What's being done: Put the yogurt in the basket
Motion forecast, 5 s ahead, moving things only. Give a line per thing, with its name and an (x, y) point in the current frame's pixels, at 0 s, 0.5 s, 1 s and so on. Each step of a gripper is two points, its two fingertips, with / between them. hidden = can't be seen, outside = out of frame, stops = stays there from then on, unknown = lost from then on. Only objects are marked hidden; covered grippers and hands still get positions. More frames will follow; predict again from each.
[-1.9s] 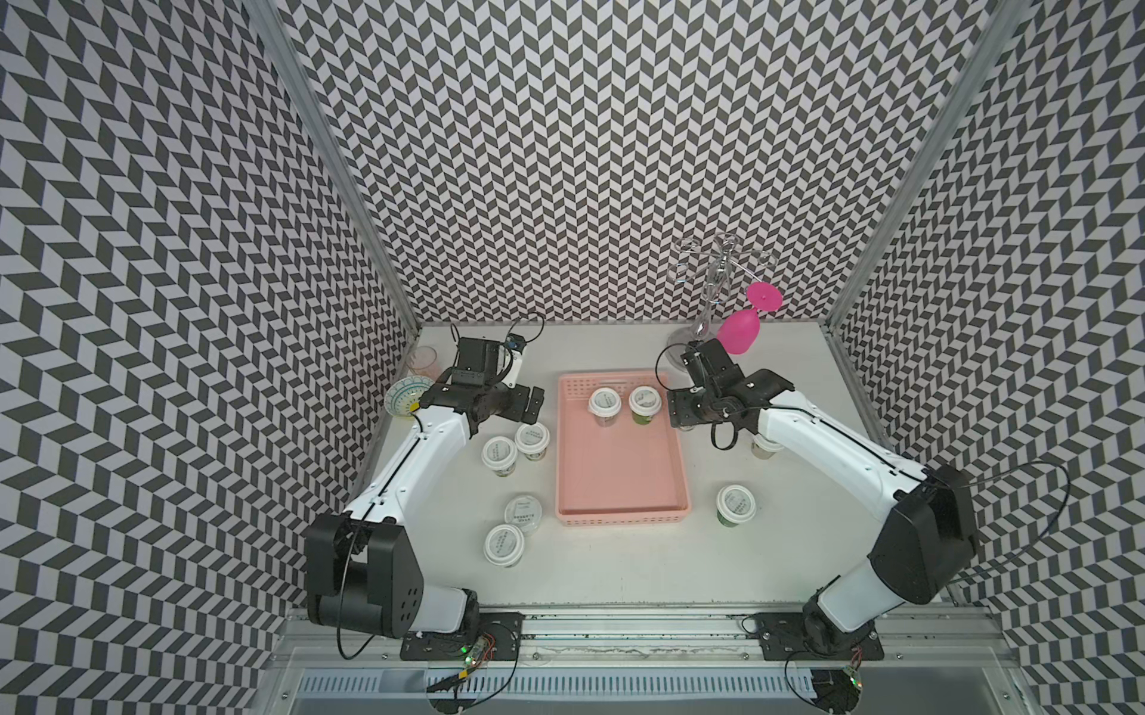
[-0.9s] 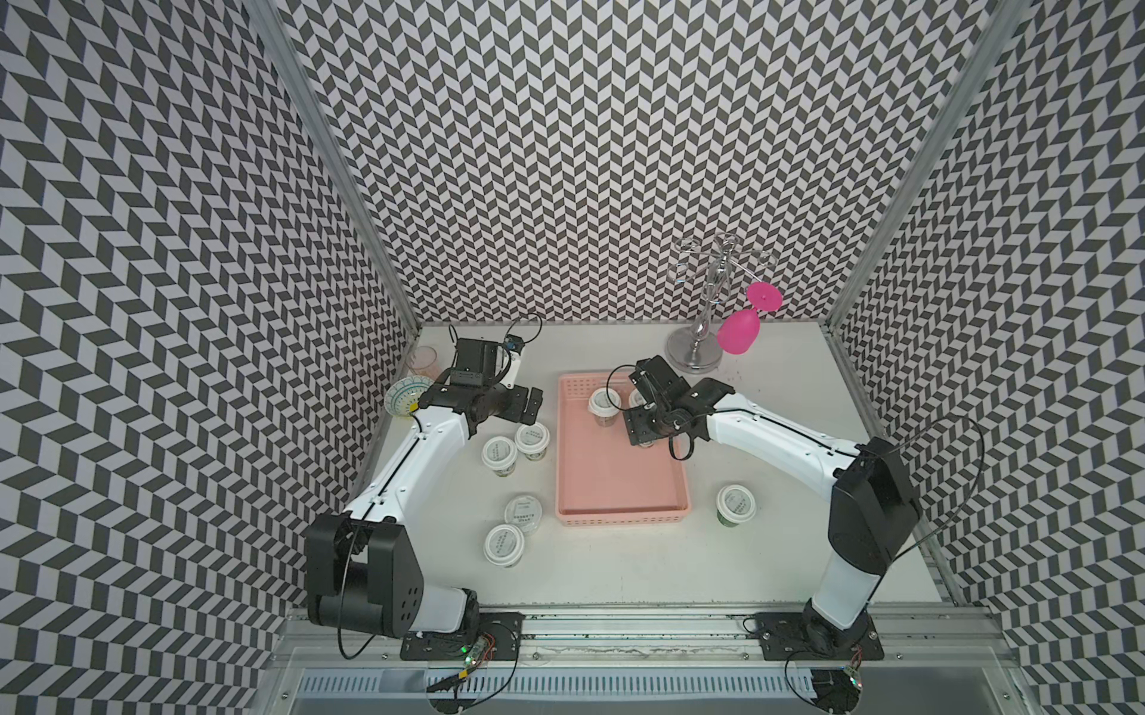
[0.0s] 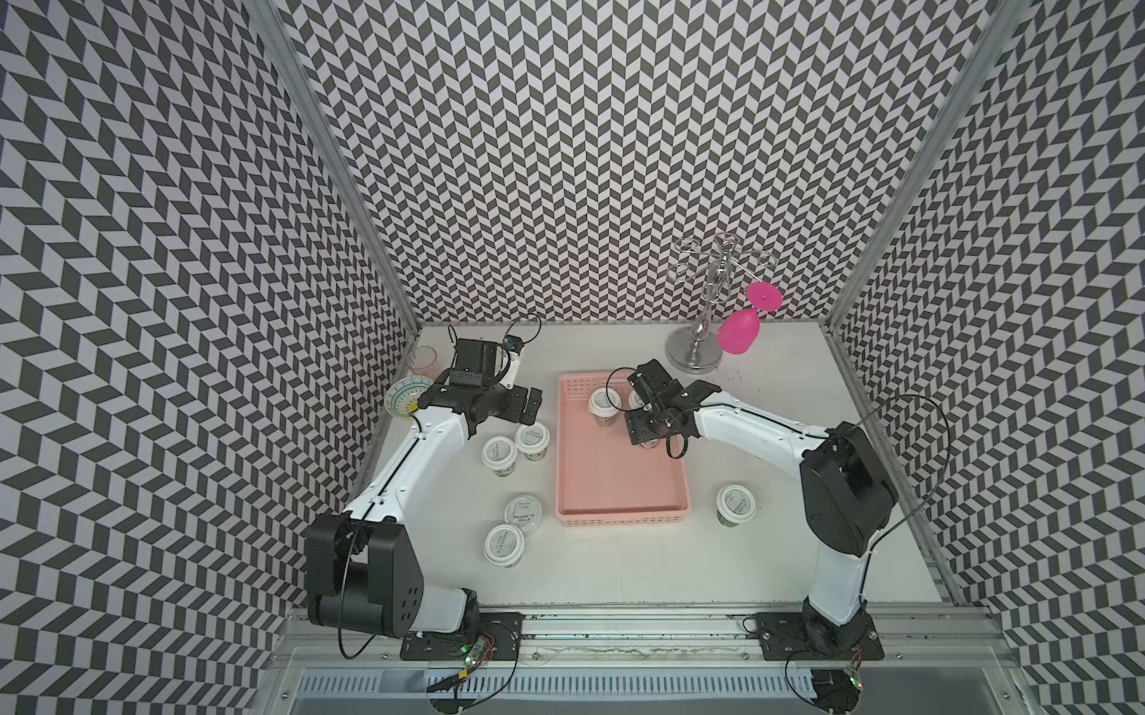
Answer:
robot's left gripper: (497, 389)/(539, 401) (497, 389)/(538, 401) (497, 389)/(538, 401) (504, 394)/(544, 406) (505, 403)/(544, 419) (508, 417)/(545, 436) (515, 429)/(551, 449) stops
robot's right gripper: (632, 428)/(664, 420) (630, 432)/(664, 423) (629, 428)/(667, 420) (639, 415)/(681, 405) (676, 412)/(721, 403) (701, 416)/(748, 411) stops

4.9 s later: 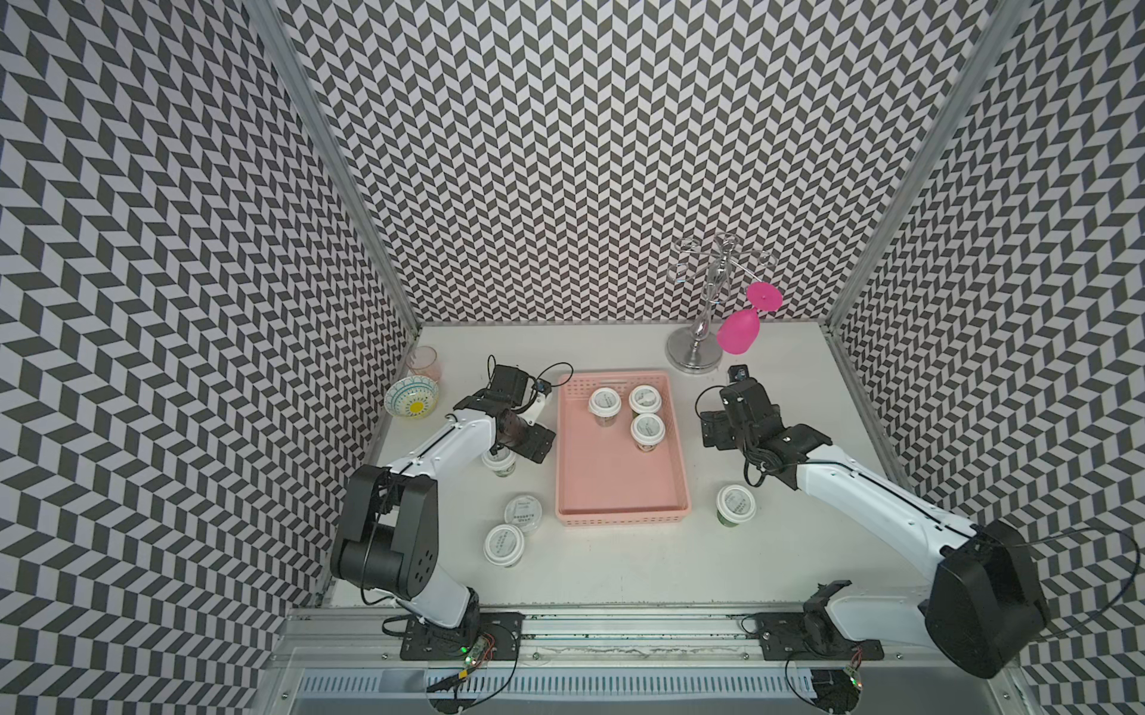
robot's left gripper: (517, 432)/(549, 448) (515, 435)/(550, 452) (517, 437)/(549, 452) (519, 438)/(548, 452) (519, 438)/(547, 451) (520, 438)/(546, 451) (519, 434)/(546, 446) (517, 401)/(544, 414) (539, 386)/(565, 402) (581, 408)/(604, 428) (587, 426)/(608, 446)

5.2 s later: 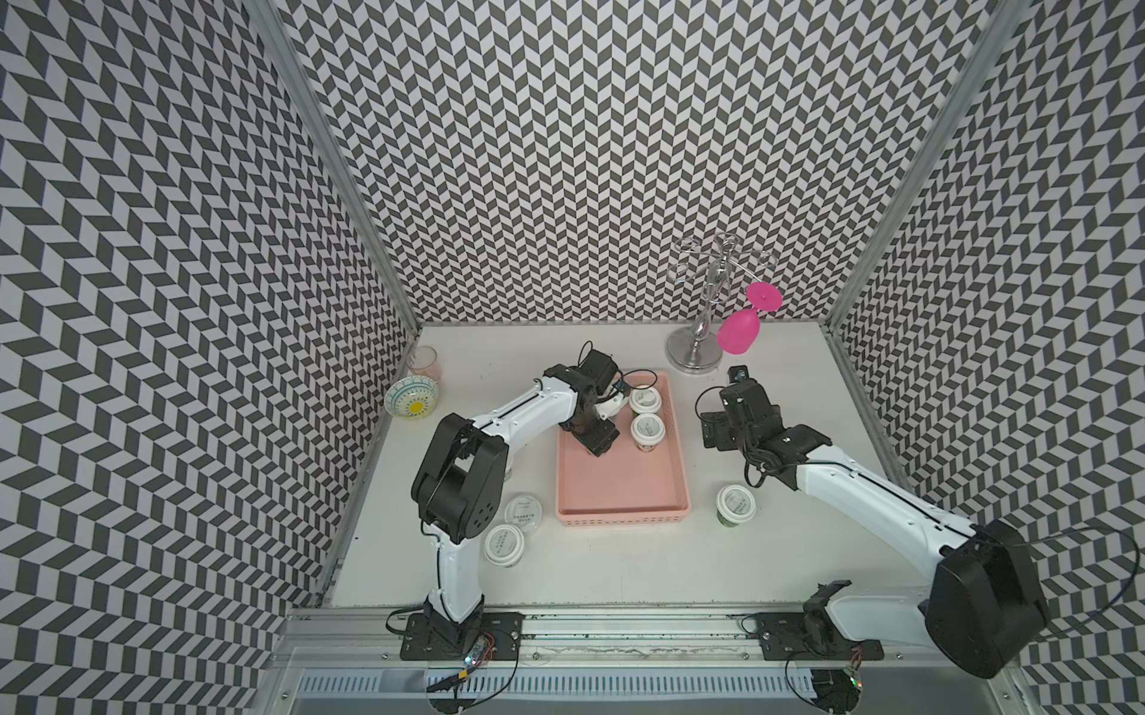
robot's left gripper: (586, 430)/(607, 449) (586, 429)/(610, 449) (581, 424)/(611, 450) (571, 406)/(604, 434) (533, 392)/(571, 415) (506, 385)/(548, 400) stops
robot's right gripper: (709, 420)/(757, 415) (709, 420)/(757, 415) (709, 420)/(757, 415) (712, 420)/(760, 415) (730, 415)/(778, 417) (748, 418)/(795, 427) (751, 423)/(798, 433) (749, 428)/(795, 438) stops

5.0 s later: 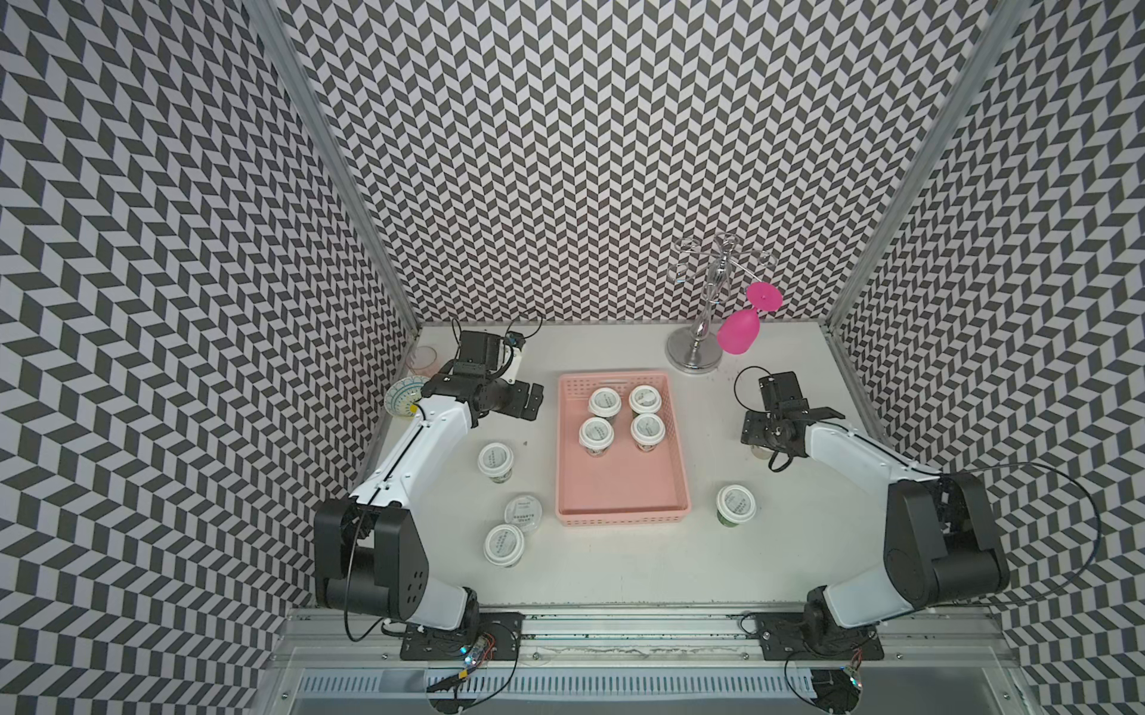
white-lidded yogurt cup: (766, 442) (766, 442) (753, 437) (728, 437) (697, 447) (662, 462) (652, 469) stops
robot's right gripper: (751, 430)/(789, 439) (750, 430)/(787, 439) (736, 424)/(775, 430) (717, 424)/(757, 426) (681, 436)/(720, 434) (640, 454)/(679, 446) (633, 463)/(669, 454) (634, 466)/(670, 457) (631, 467)/(669, 458) (636, 459)/(679, 449) (661, 433)/(708, 424)

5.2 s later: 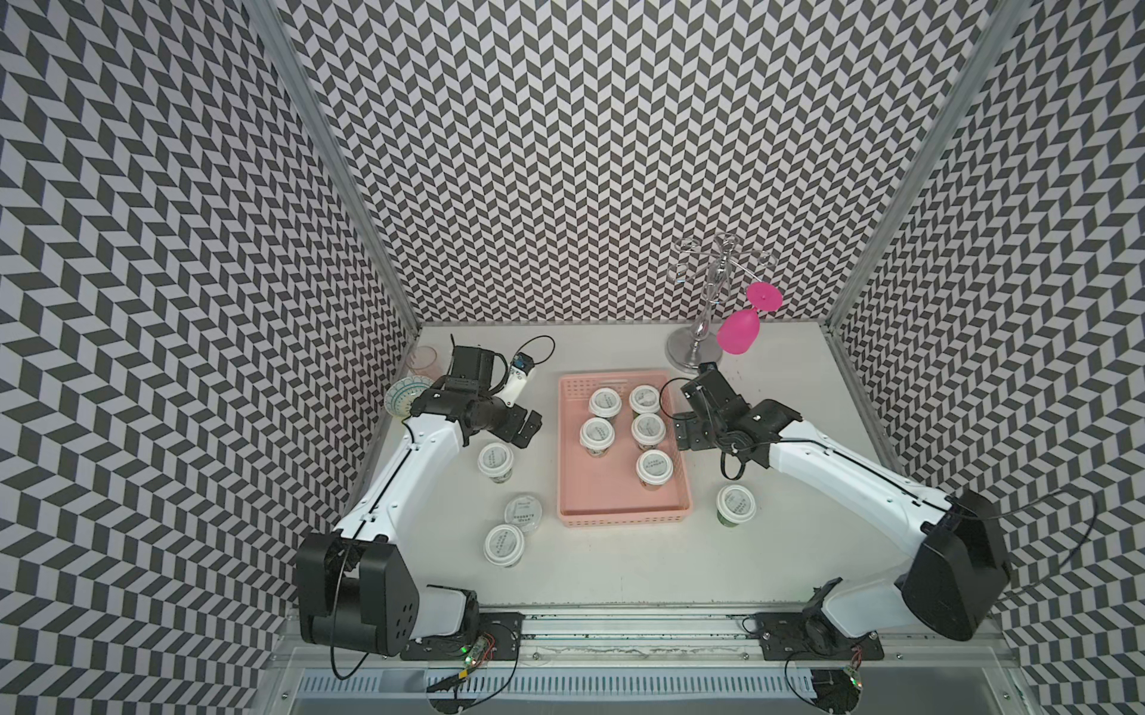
white-lidded yogurt cup: (496, 463) (496, 463) (496, 463) (496, 463) (496, 463) (497, 463) (497, 463) (497, 463) (499, 457) (503, 447) (515, 427)
robot's left gripper: (501, 404)/(539, 426) (482, 428)/(519, 453) (476, 443)/(512, 465) (479, 446)/(514, 467) (480, 448)/(513, 468) (483, 451)/(513, 469) (484, 453)/(512, 469) (485, 453)/(511, 469) (486, 453)/(513, 469) (488, 436)/(515, 452) (502, 413)/(529, 432)
robot's right gripper: (682, 426)/(730, 420) (707, 428)/(755, 423) stops

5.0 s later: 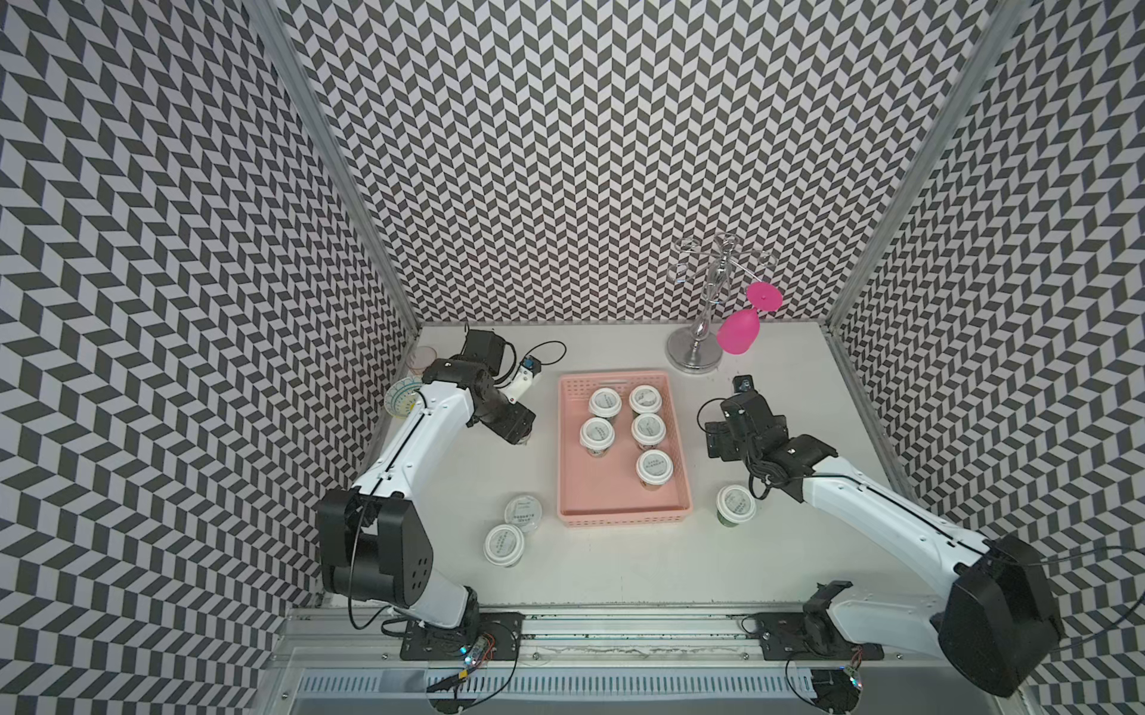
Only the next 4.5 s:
white-lidded yogurt cup: (515, 427) (545, 425) (579, 440) (601, 458) (611, 465) stops
robot's left gripper: (502, 413)/(529, 432) (534, 402)/(559, 425) (572, 418)/(593, 445) (596, 439)/(614, 468) (605, 444)/(623, 472) (605, 449)/(623, 476) (606, 454)/(623, 482) (606, 449)/(627, 484) (594, 416)/(621, 452) (555, 407)/(587, 440)

